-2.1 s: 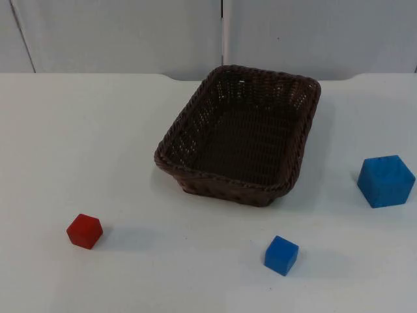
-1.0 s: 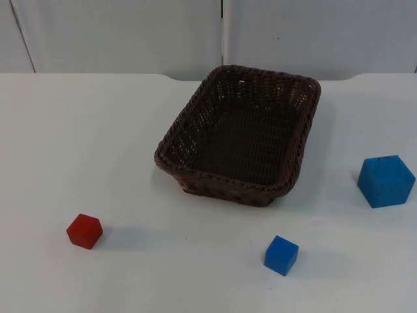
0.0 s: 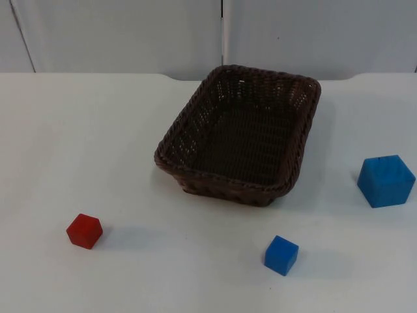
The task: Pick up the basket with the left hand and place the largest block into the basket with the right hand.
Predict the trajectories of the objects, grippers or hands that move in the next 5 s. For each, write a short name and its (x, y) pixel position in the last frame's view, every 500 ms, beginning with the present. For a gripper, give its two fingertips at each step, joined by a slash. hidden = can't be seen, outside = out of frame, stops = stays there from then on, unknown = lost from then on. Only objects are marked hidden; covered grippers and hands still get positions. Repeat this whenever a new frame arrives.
dark brown wicker basket: (239, 134) (239, 134) (239, 134) (239, 134) (239, 134) (239, 134) (239, 134) (241, 128) (247, 115) (252, 101) (246, 102)
left gripper: outside (0, 5)/(52, 16) (73, 50)/(141, 59) (102, 64)/(163, 71) (133, 89)/(189, 94) (153, 118)/(206, 123) (164, 137)/(202, 142) (175, 134)/(192, 138) (176, 115)/(193, 121) (176, 96)/(194, 102) (163, 94)/(183, 100)

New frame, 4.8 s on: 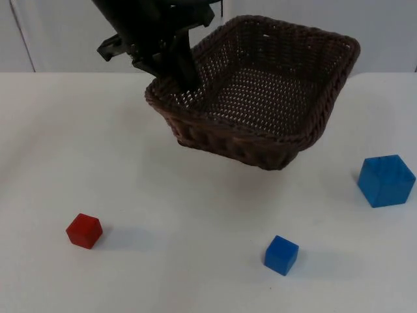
dark brown wicker basket: (254, 91) (233, 117) (217, 140) (205, 155) (198, 161) (197, 158) (197, 158) stops
left gripper: (175, 83)/(194, 89) (145, 111)/(167, 117) (122, 148)/(145, 154) (110, 172)/(132, 175) (102, 182)/(125, 184) (101, 179)/(124, 181) stops

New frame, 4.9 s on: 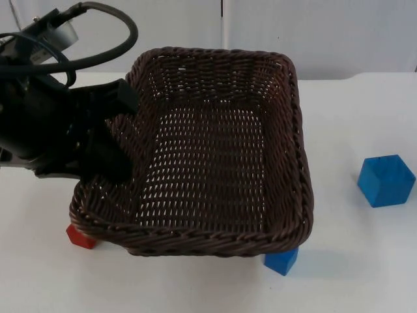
large blue cube: (386, 181) (386, 181) (386, 181) (394, 181) (404, 149) hidden hidden hidden (399, 39) (324, 74) (250, 108)
right gripper: outside outside (365, 175)/(416, 177) (373, 186)/(414, 183) (386, 155)/(416, 150) outside outside outside outside outside outside

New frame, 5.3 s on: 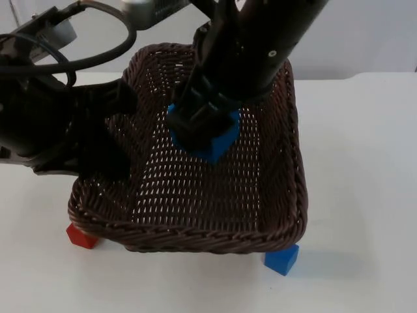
dark brown wicker basket: (194, 151) (193, 154) (192, 158) (193, 160) (194, 166) (183, 132) (178, 155) (177, 201) (182, 224) (175, 229) (172, 231)
large blue cube: (205, 128) (212, 133) (219, 142) (221, 143) (223, 147) (211, 121) (209, 145) (220, 193) (231, 221) (221, 227) (216, 230)
left gripper: (100, 175)/(123, 177) (99, 177)/(123, 179) (98, 179)/(122, 181) (99, 180)/(122, 183) (100, 183)/(124, 186) (94, 156)/(116, 159) (93, 180)/(114, 182) (94, 222)/(115, 224) (102, 244)/(123, 246) (100, 252)/(121, 252) (65, 237)/(133, 230)
right gripper: (190, 147)/(218, 114) (191, 143)/(224, 106) (196, 126)/(229, 91) (203, 106)/(231, 75) outside (286, 81)/(280, 62) (284, 84)/(277, 64) (283, 84)/(275, 64) (283, 85)/(275, 64) (283, 85)/(275, 64) (291, 70)/(283, 51)

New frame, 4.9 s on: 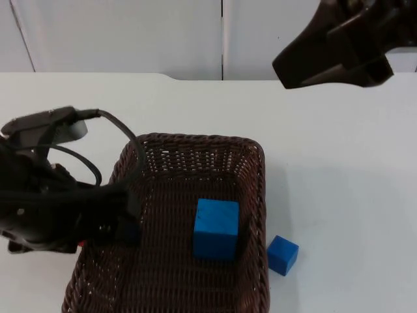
left gripper: (68, 251)/(136, 243) (49, 183)/(124, 175) (20, 88)/(102, 73) (0, 36)/(48, 18) outside outside outside outside outside outside outside
right gripper: (283, 84)/(275, 63) (323, 15)/(314, 0) outside outside outside outside outside outside outside outside outside

